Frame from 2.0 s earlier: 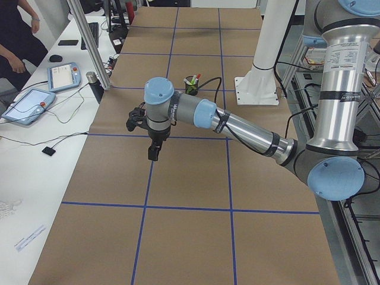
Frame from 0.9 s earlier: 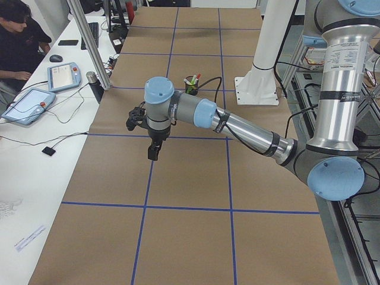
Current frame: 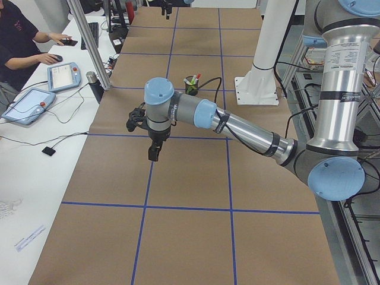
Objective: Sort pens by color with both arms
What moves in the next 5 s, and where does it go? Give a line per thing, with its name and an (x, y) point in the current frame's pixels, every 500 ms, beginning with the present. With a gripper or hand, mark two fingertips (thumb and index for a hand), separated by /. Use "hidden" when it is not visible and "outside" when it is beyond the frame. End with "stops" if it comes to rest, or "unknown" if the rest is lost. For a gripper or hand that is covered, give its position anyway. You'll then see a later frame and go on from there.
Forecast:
black smartphone: (68, 42) (67, 39) stops
hand on the left: (56, 56)/(61, 60) (59, 49)/(63, 51) (61, 41)/(65, 43) stops
hand on the right: (63, 43)/(71, 38) (64, 38)/(70, 37) (64, 33)/(70, 35) stops
robot's right gripper: (167, 20)/(163, 16) (169, 33)/(162, 30) (175, 48)/(166, 45) (180, 59)/(173, 56) (182, 66)/(175, 62) (184, 72)/(178, 67) (187, 75)/(180, 70) (187, 76)/(179, 72) (188, 79)/(181, 75) stops

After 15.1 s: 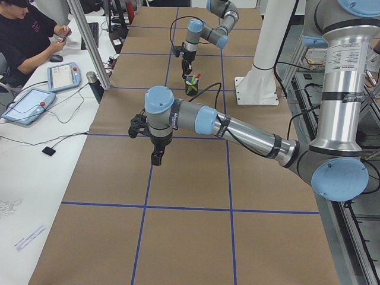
blue pen: (191, 84) (191, 80) (187, 73) (181, 66) (181, 68) (181, 69) hidden hidden hidden hidden hidden
robot's left gripper: (158, 163)/(166, 145) (158, 163)/(166, 145) (158, 163)/(166, 144) (158, 161)/(165, 142) (158, 160)/(164, 141) (156, 153)/(163, 135) (158, 139)/(163, 122) (165, 126)/(168, 110) (166, 123)/(169, 107) stops
robot's right gripper: (184, 79)/(183, 78) (184, 76)/(183, 75) (179, 68)/(178, 67) (172, 60)/(172, 59) (173, 61)/(172, 60) (173, 66)/(173, 65) (165, 69)/(165, 68) (161, 71)/(161, 69) (163, 73)/(163, 72) (165, 75)/(165, 73) (163, 75)/(163, 69)

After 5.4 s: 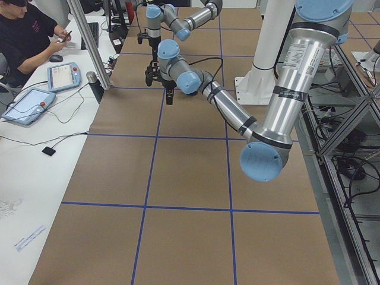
robot's left gripper: (170, 104)/(171, 89) (181, 93)/(181, 79) (188, 87)/(188, 75) (190, 84)/(190, 72) (196, 85)/(197, 74) (199, 85)/(199, 77) (199, 85)/(199, 79) stops
robot's right gripper: (156, 66)/(156, 59) (153, 47)/(153, 42) (153, 32)/(153, 28) (154, 29)/(154, 24) stops

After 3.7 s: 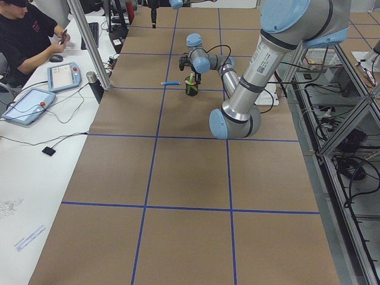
white marker with red cap: (194, 85) (194, 85) (194, 85) (194, 85) (193, 84) (192, 76) (185, 71) (176, 68) (163, 68) (155, 72) (148, 78)
robot's left gripper: (199, 84)/(199, 81) (199, 84)/(199, 81) (199, 84)/(199, 80) (199, 83)/(199, 81) (199, 81)/(200, 79) (199, 73)/(200, 71) (194, 68)/(194, 65) (187, 64)/(187, 61) (174, 64)/(174, 62) (156, 72)/(156, 70) (156, 76)/(156, 74)

